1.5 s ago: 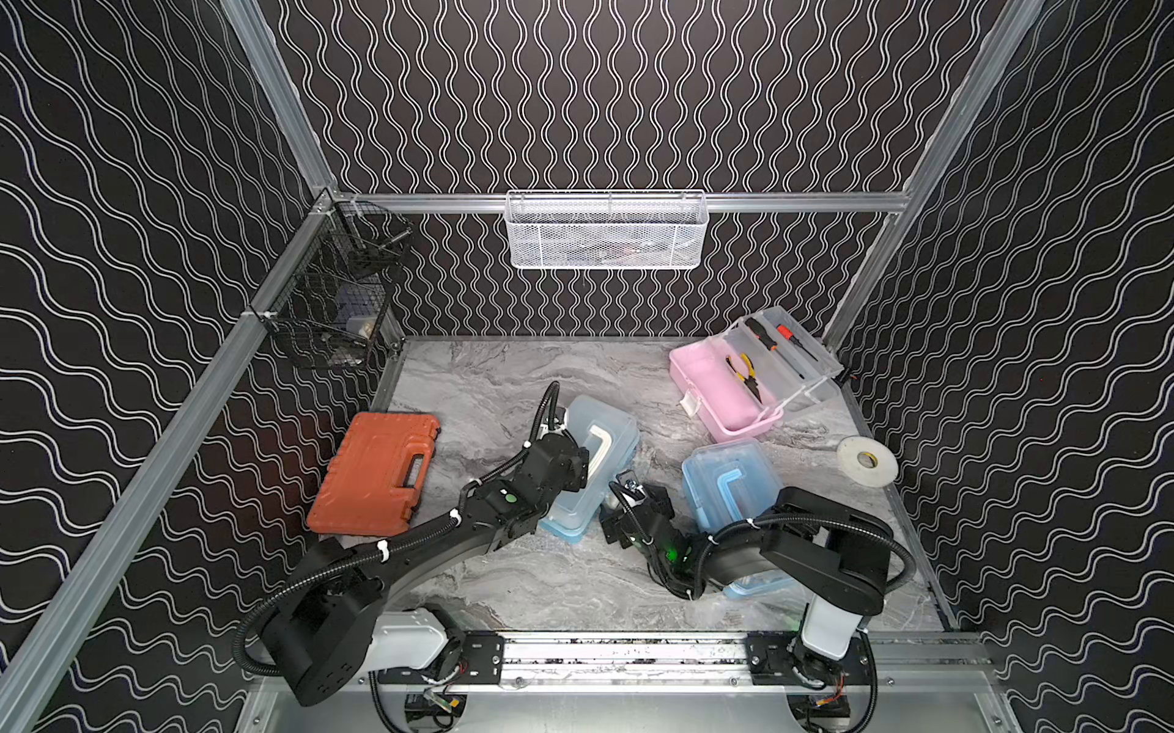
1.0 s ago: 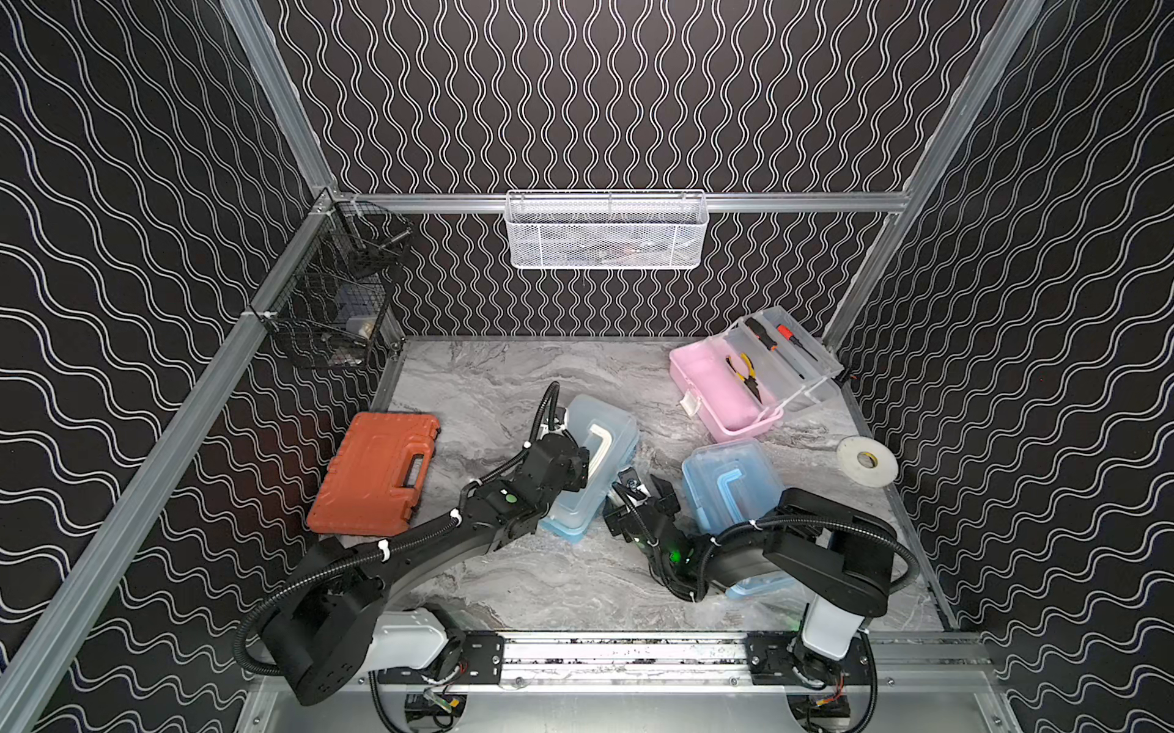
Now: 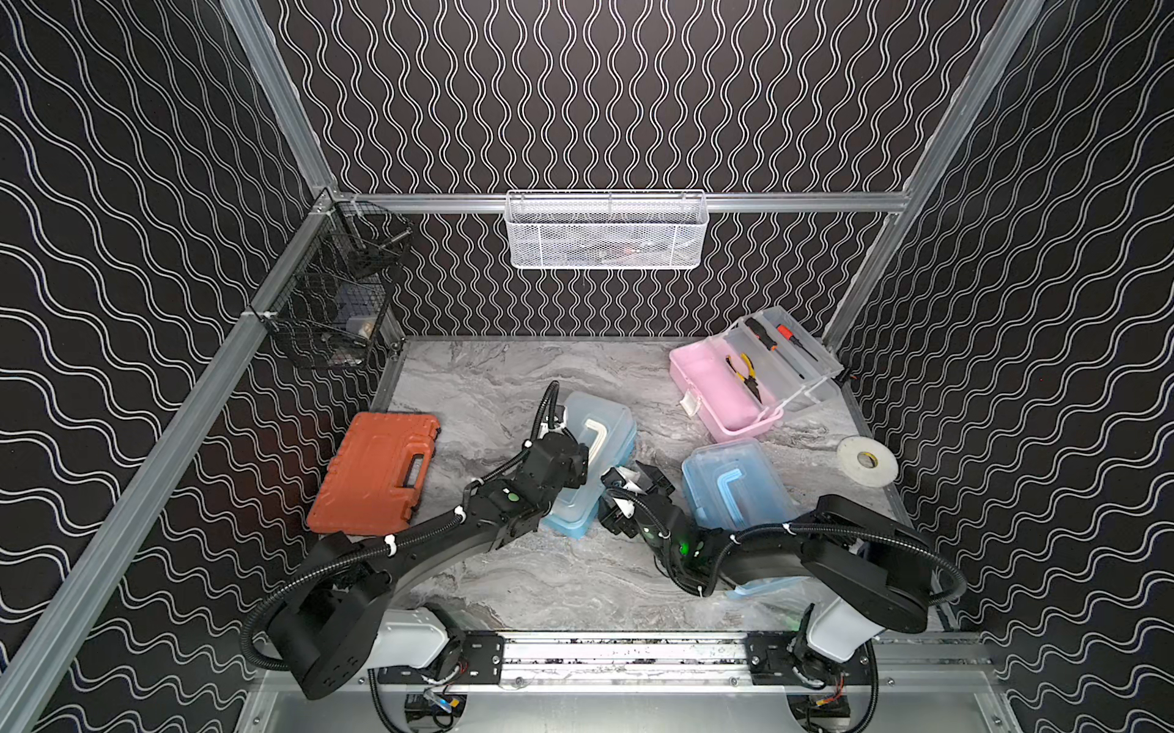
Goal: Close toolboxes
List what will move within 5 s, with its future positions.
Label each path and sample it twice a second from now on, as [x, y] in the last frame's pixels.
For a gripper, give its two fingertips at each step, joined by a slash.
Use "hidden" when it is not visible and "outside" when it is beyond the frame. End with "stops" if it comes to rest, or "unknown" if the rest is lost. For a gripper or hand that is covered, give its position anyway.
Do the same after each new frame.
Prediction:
robot's right gripper: [600, 495]/[636, 463] [603, 499]/[634, 462] [594, 498]/[620, 456] [592, 493]/[620, 452] [614, 464]/[653, 437] [634, 504]/[673, 483] [630, 514]/[666, 485] [620, 494]/[658, 465] [611, 469]/[652, 446] [605, 474]/[647, 458] [604, 480]/[645, 468]

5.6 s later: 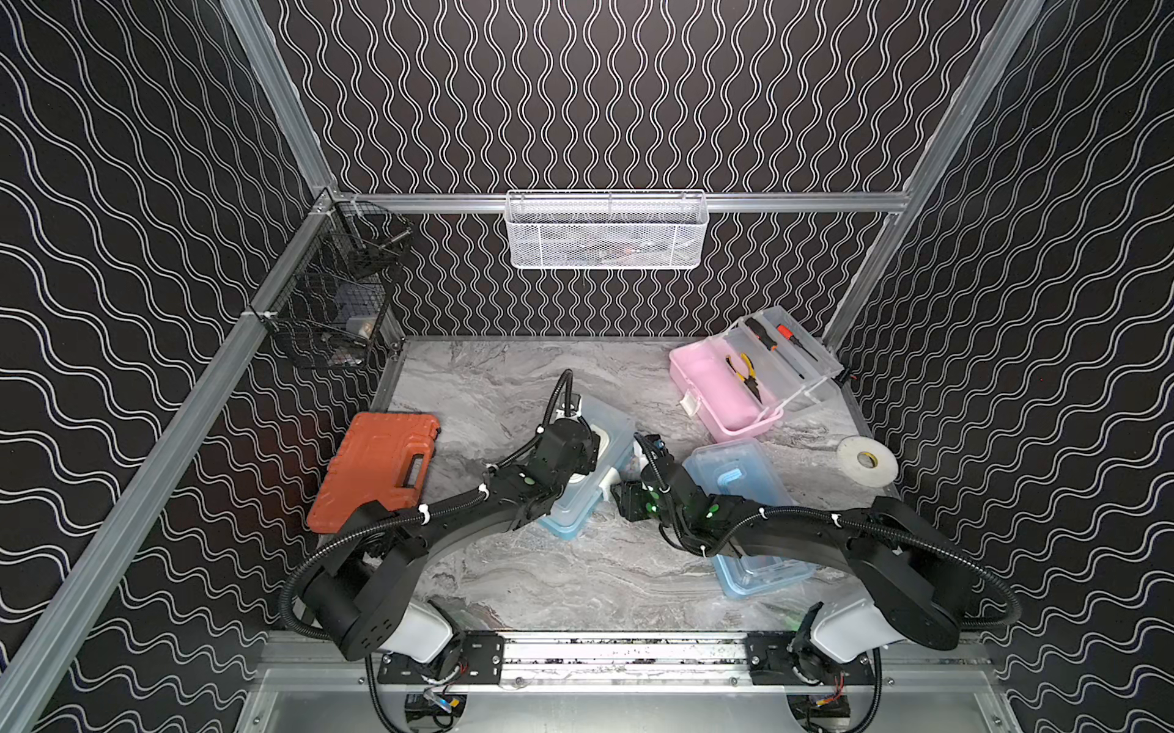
blue toolbox with white handle: [581, 465] [578, 464] [574, 463] [563, 460] [561, 460] [554, 456] stops
robot's left gripper: [558, 431]/[592, 438] [559, 432]/[592, 438] [561, 428]/[595, 434] [518, 410]/[553, 411] [519, 406]/[552, 403] [527, 401]/[558, 399] [530, 400]/[561, 398] [522, 401]/[568, 403] [556, 430]/[603, 446] [546, 465]/[591, 486] [548, 459]/[592, 479]
robot's right gripper: [612, 487]/[634, 484] [607, 496]/[629, 493] [597, 492]/[618, 488] [595, 490]/[616, 486] [593, 494]/[614, 489] [577, 484]/[598, 478] [579, 476]/[606, 470] [627, 445]/[673, 440] [737, 439]/[788, 454] [756, 476]/[803, 498] [738, 474]/[781, 497]

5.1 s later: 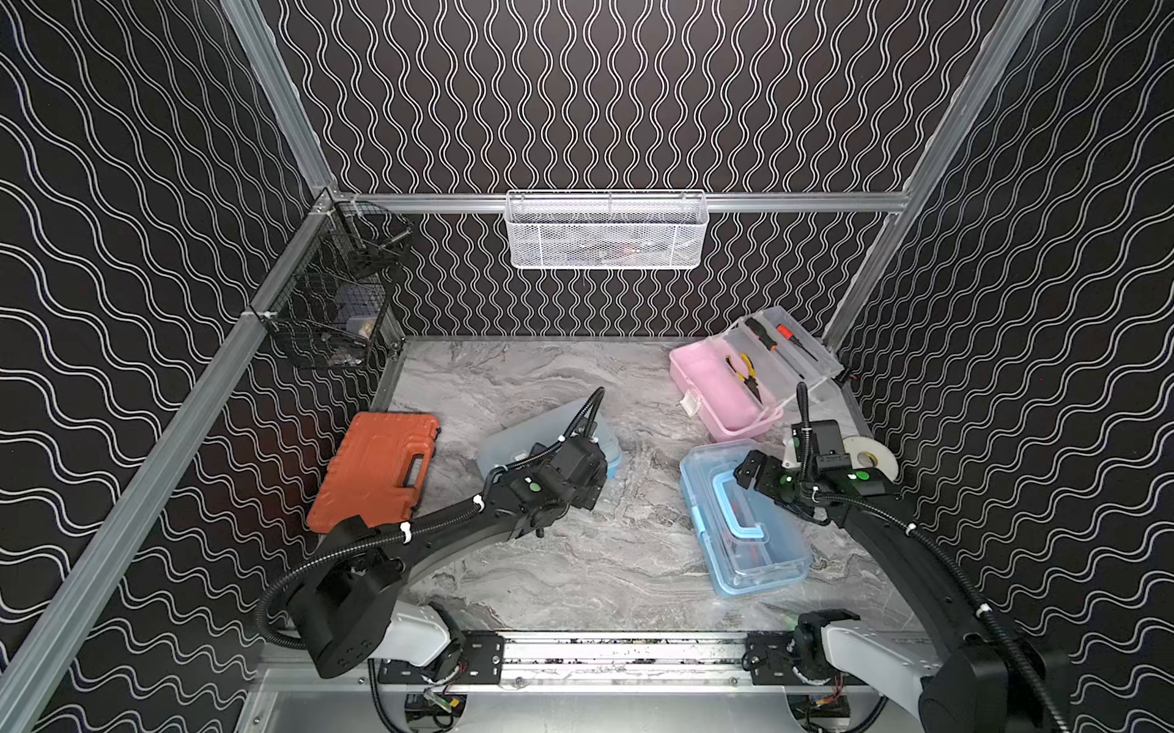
blue toolbox with white handle: [548, 453] [540, 441] [519, 440] [505, 434] [496, 431] stops
blue toolbox with blue handle: [743, 519] [696, 499] [644, 467] [605, 458] [592, 458] stops
pink toolbox with clear lid: [752, 376] [752, 376] [752, 376] [752, 376] [752, 376] [752, 376] [753, 380] [770, 408] [764, 437] stops
yellow-handled pliers: [745, 377] [745, 377] [745, 377] [745, 377] hidden hidden hidden [763, 416] [744, 436] hidden [737, 445]
black and orange screwdriver: [770, 343] [770, 343] [770, 343] [770, 343] [770, 343] [770, 343] [770, 347] [799, 379] [791, 409] stops
small red screwdriver: [794, 341] [794, 341] [794, 341] [794, 341] [794, 341] [794, 341] [794, 344] [821, 378] [816, 412] [811, 420] [811, 420]
white tape roll: [866, 460] [866, 460] [866, 460] [866, 460] hidden hidden hidden hidden hidden [884, 487] [884, 487]
robot's left gripper: [548, 458]/[592, 478] [538, 434]/[582, 449] [539, 417]/[583, 428] [538, 395]/[583, 406] [547, 394]/[595, 406] [578, 425]/[625, 441] [590, 438]/[636, 455] [594, 442]/[639, 459] [601, 447]/[646, 465] [605, 443]/[650, 460] [648, 438]/[692, 460]
robot's right gripper: [735, 474]/[777, 496] [685, 455]/[725, 472] [633, 421]/[671, 436] [589, 407]/[626, 419] [635, 389]/[675, 400] [696, 399]/[732, 405] [707, 420]/[727, 422] [713, 444]/[723, 445] [679, 476]/[692, 477] [658, 455]/[697, 460] [770, 403]/[814, 428]

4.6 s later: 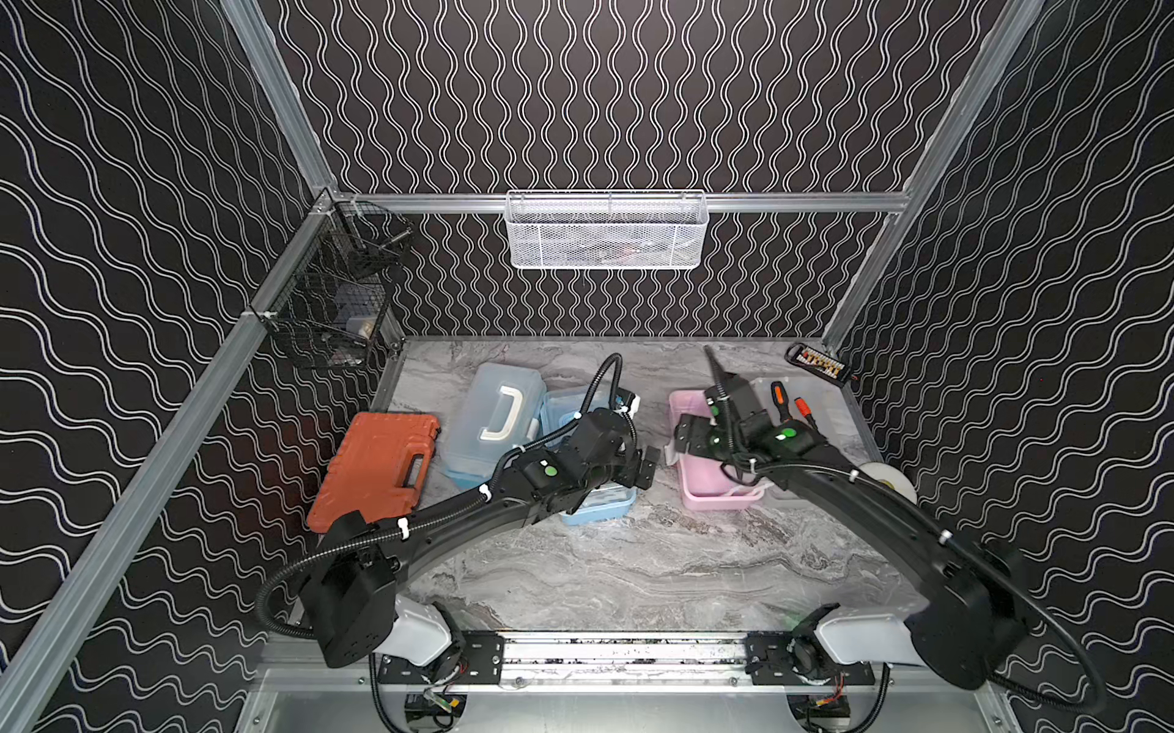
pink toolbox with clear lid: [759, 443] [759, 443] [759, 443] [758, 443] [750, 443] [736, 443] [722, 441] [711, 440] [706, 443] [702, 444] [692, 446]
yellow-handled pliers: hidden [737, 445] [737, 445] [736, 445] [728, 445] [715, 445] [701, 444] [689, 447] [683, 453] [674, 452] [658, 450]
black and orange screwdriver: [785, 416] [785, 416] [785, 416] [784, 417] [776, 418] [763, 418] [739, 413] [716, 412] [706, 415] [700, 415] [683, 418]
small red screwdriver: [811, 420] [811, 420] [811, 420] [809, 420] [803, 421] [794, 420] [776, 413] [752, 408] [737, 409] [730, 411] [714, 416]
robot's left gripper: [613, 437]/[659, 454] [655, 443]/[699, 465] [657, 449]/[699, 470] [653, 449]/[695, 468] [644, 454]/[685, 471] [642, 457]/[683, 475] [639, 457]/[680, 475] [635, 459]/[675, 480] [633, 448]/[673, 470] [621, 437]/[664, 459] [604, 436]/[649, 458]
robot's right gripper: [676, 431]/[720, 440] [796, 405]/[838, 434] [850, 426]/[875, 468] [847, 436]/[866, 476] [824, 427]/[842, 460] [791, 413]/[812, 441] [760, 406]/[787, 429] [731, 404]/[764, 421] [722, 406]/[757, 421] [713, 410]/[749, 423] [688, 424]/[727, 430]

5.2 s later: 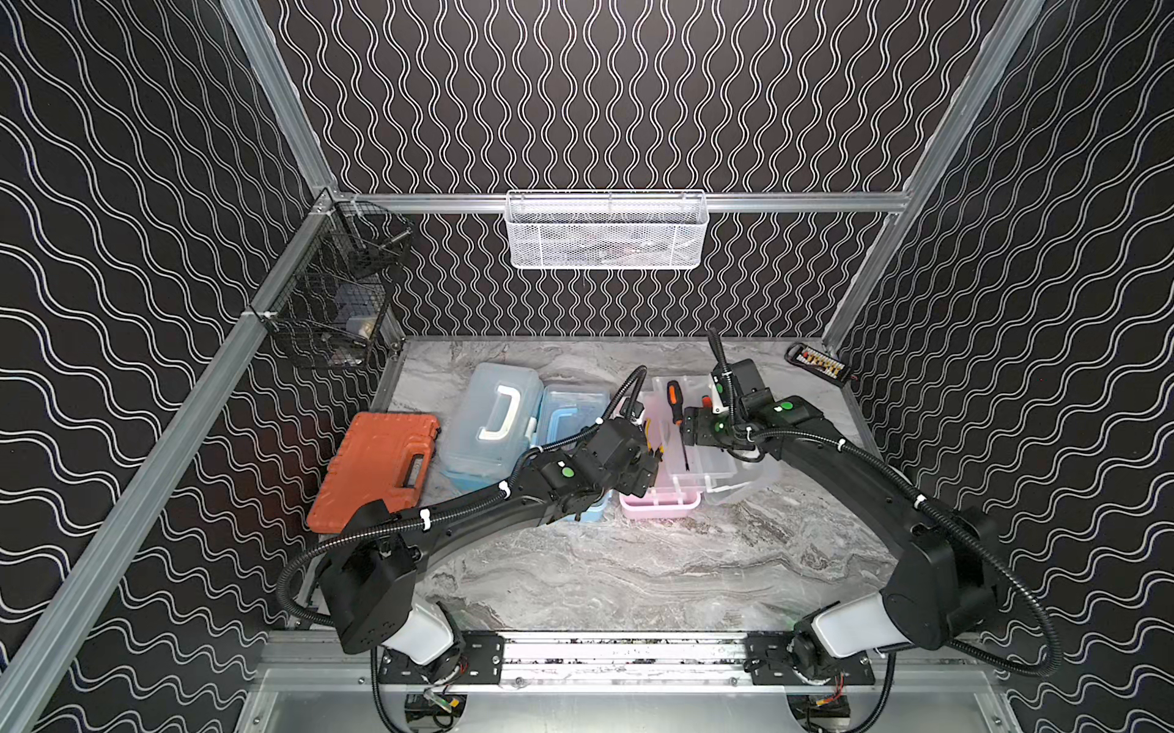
robot's left gripper: [603, 440]/[647, 462] [621, 431]/[666, 451] [625, 434]/[670, 452] [616, 442]/[659, 461] [609, 439]/[653, 461] [604, 443]/[647, 467] [610, 445]/[653, 468] [614, 448]/[659, 468] [612, 444]/[655, 465] [608, 442]/[651, 465] [598, 432]/[642, 455]
robot's right gripper: [681, 428]/[721, 432] [675, 431]/[717, 432] [676, 428]/[718, 429] [692, 394]/[740, 398] [701, 412]/[746, 420] [689, 412]/[728, 421] [685, 410]/[722, 419] [701, 416]/[746, 423] [676, 429]/[720, 431] [668, 433]/[712, 436] [675, 439]/[720, 443]

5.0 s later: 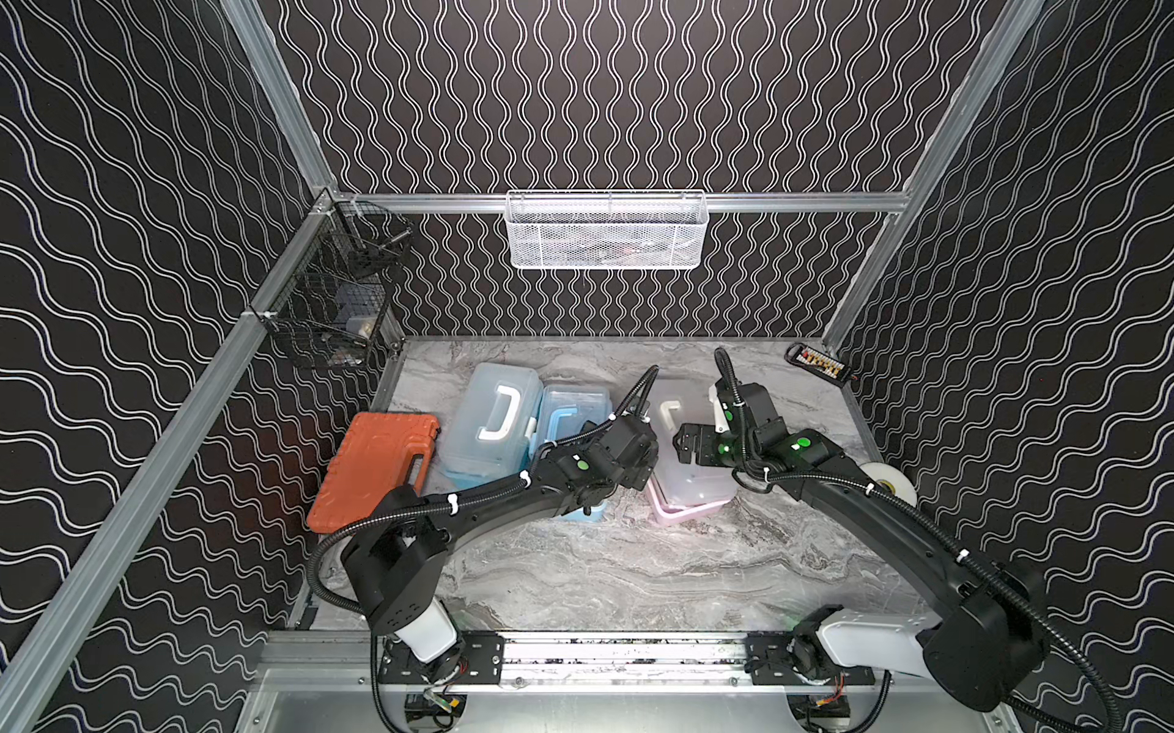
pink toolbox with clear lid: [684, 453] [682, 454] [680, 454] [684, 452] [694, 452] [715, 453] [727, 454] stops
robot's left gripper: [598, 432]/[642, 455] [576, 423]/[623, 442] [575, 439]/[623, 456] [577, 445]/[624, 461] [588, 451]/[634, 468] [629, 480]/[672, 505] [656, 500]/[694, 529] [660, 494]/[696, 523] [647, 496]/[683, 524] [651, 490]/[686, 519] [649, 486]/[683, 514]
robot's right gripper: [675, 439]/[720, 443] [663, 448]/[709, 445] [651, 458]/[697, 445] [654, 446]/[696, 435] [666, 450]/[709, 439] [694, 453]/[740, 450] [706, 450]/[753, 454] [689, 443]/[732, 444] [694, 447]/[723, 446] [699, 453]/[722, 453] [695, 447]/[715, 444]

